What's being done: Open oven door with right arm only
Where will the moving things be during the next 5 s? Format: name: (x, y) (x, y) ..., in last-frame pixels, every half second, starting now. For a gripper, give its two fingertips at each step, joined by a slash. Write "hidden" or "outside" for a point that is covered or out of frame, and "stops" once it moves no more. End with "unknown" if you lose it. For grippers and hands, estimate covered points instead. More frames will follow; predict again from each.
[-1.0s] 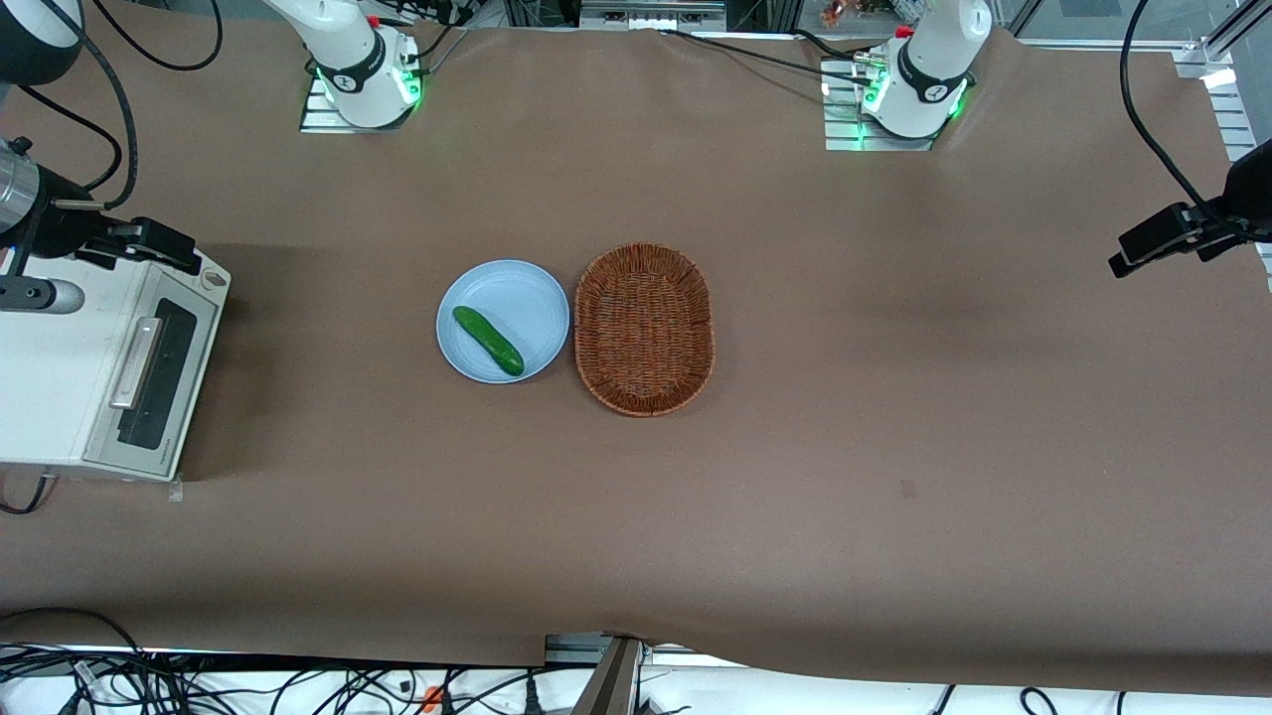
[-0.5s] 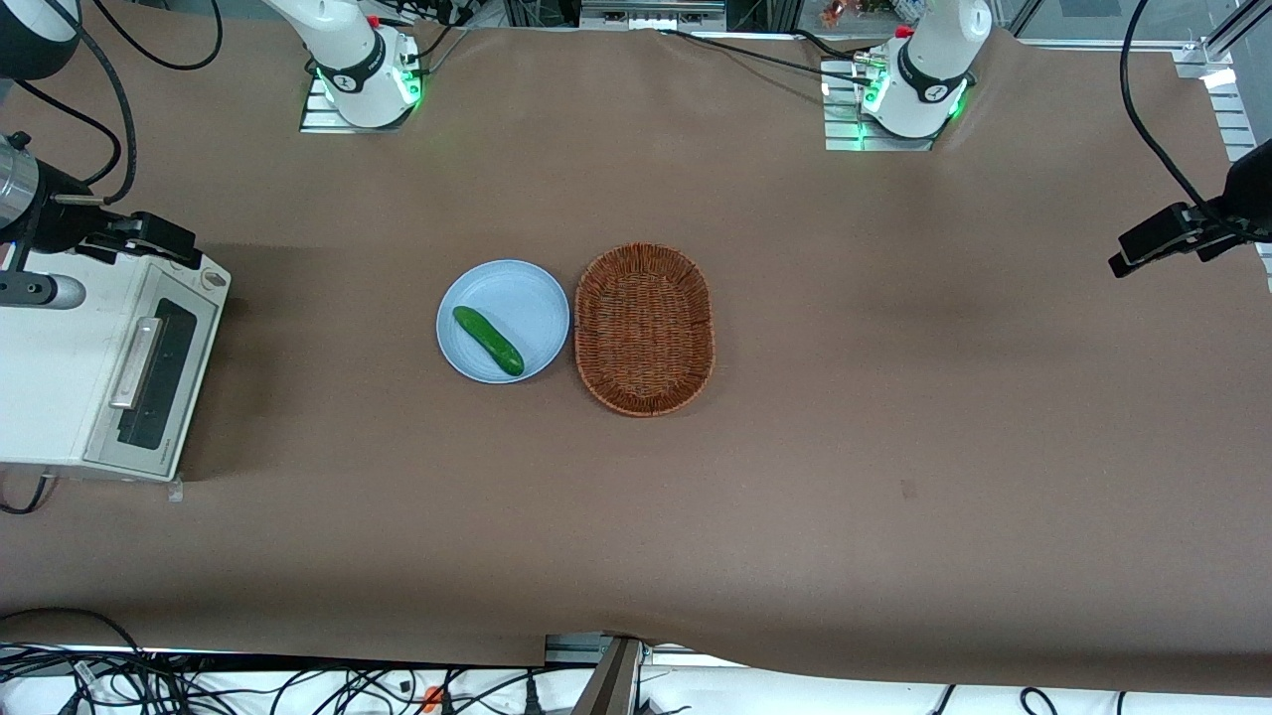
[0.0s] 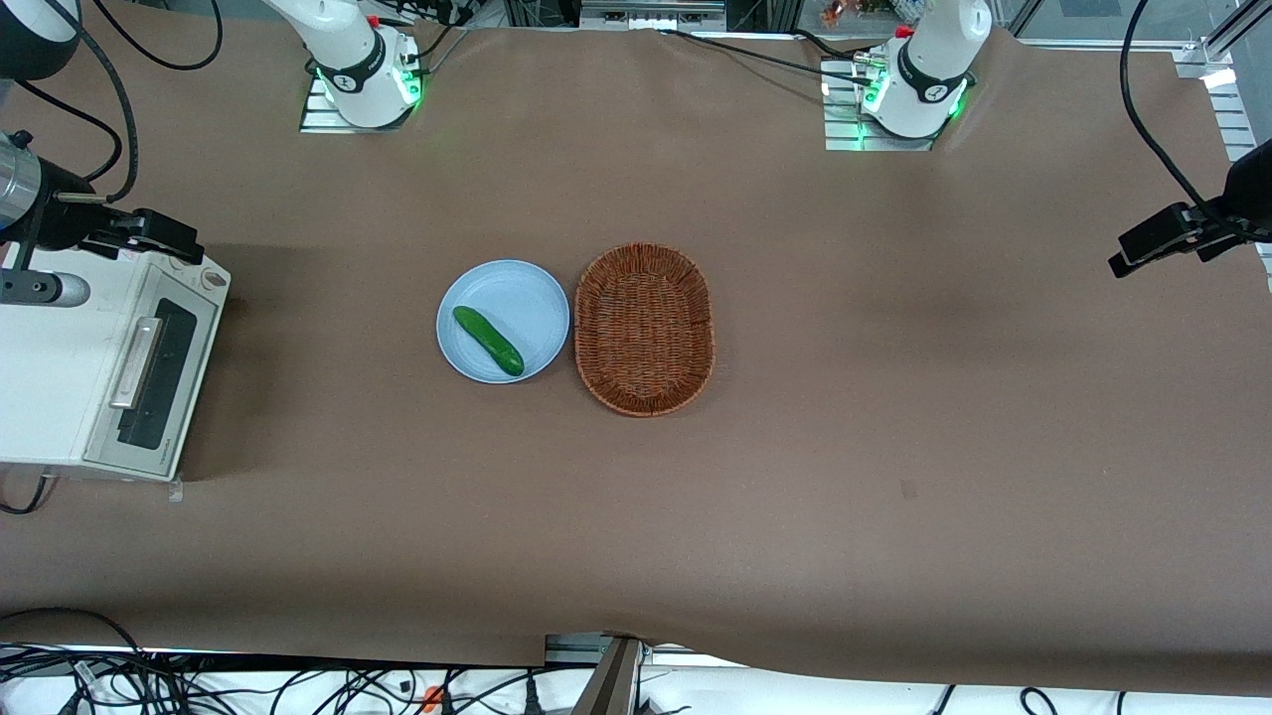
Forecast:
toaster oven door: (153, 373) (153, 373) (153, 373) (153, 373) (153, 373) (153, 373) (153, 373) (155, 373) (158, 372) (165, 372) (181, 373)
gripper: (120, 252)/(196, 257) (138, 245)/(212, 243) (187, 267)/(241, 266) (202, 296)/(203, 296) (172, 325)/(172, 325) (147, 344)/(148, 344) (121, 350)/(122, 349) (123, 352)/(124, 351) (129, 352)/(129, 352) (149, 354)/(150, 354) (179, 357)/(179, 357)

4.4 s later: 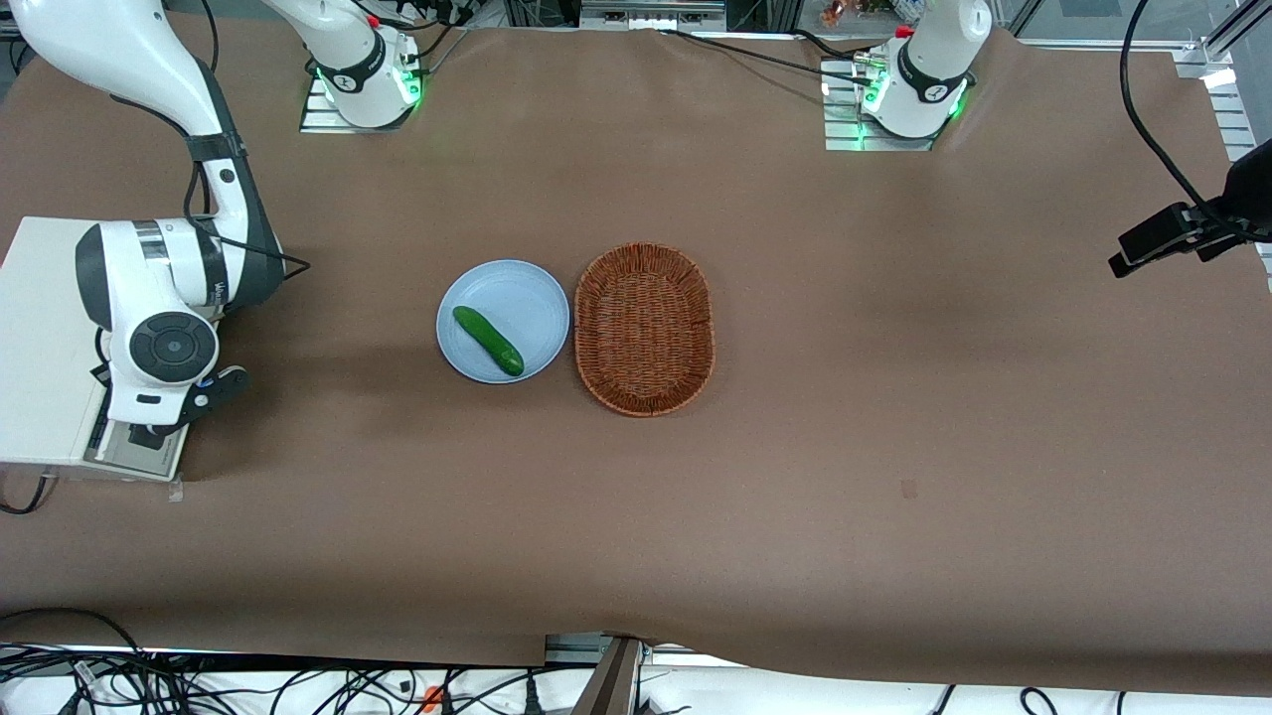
toaster oven door: (161, 371) (177, 373) (192, 374) (208, 378) (222, 384) (236, 391) stops
gripper: (144, 354)/(144, 353) (168, 356)/(169, 355) (209, 363)/(210, 363) (259, 374)/(259, 374) (289, 382)/(289, 382) (304, 376)/(304, 376) (344, 371)/(345, 371) (305, 384)/(331, 380) (200, 372)/(266, 365) (108, 325)/(183, 321) (80, 298)/(157, 292)

